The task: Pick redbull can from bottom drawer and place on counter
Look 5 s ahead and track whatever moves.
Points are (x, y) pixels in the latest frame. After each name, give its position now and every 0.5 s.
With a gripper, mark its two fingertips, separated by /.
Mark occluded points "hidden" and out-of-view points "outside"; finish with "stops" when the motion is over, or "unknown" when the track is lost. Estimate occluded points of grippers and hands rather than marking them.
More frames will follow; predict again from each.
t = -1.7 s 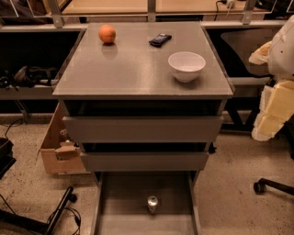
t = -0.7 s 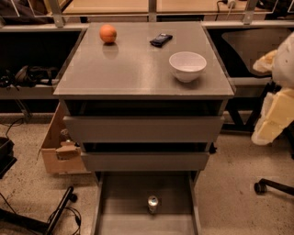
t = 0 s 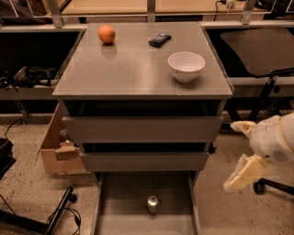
robot gripper: (232, 125)/(226, 188) (215, 138)/(202, 191) (204, 147)/(187, 196) (193, 155)/(175, 202) (183, 164)/(165, 206) (177, 171)/(160, 207) (176, 173)/(161, 209) (174, 173)/(164, 211) (172, 174)/(166, 212) (169, 176)/(167, 214) (164, 181)/(162, 219)

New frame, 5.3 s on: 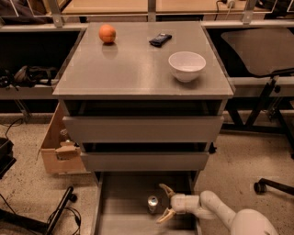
silver and blue redbull can: (153, 205) (152, 205) (152, 205) (158, 196) (164, 182) (168, 166) (173, 151) (172, 134) (169, 117) (165, 78) (157, 39)
robot gripper: (160, 185)/(158, 222) (152, 190)/(150, 215) (147, 195)/(145, 206) (152, 185)/(150, 195) (157, 170)/(154, 179) (160, 152)/(157, 161) (164, 134)/(160, 143) (163, 116)/(157, 126) (161, 97)/(156, 106) (158, 57)/(153, 65) (152, 18)/(147, 22)

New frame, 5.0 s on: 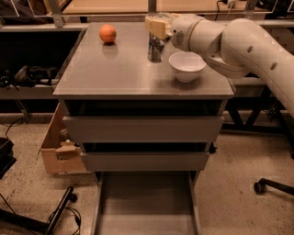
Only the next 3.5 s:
silver and blue redbull can: (157, 39) (145, 37) (133, 35) (125, 45) (123, 46) stops
robot gripper: (152, 18)/(147, 22) (141, 17)/(136, 21) (130, 17)/(125, 19) (121, 27)/(115, 30) (119, 30)/(113, 33) (121, 29)/(107, 36) (125, 28)/(101, 39) (126, 26)/(101, 38)

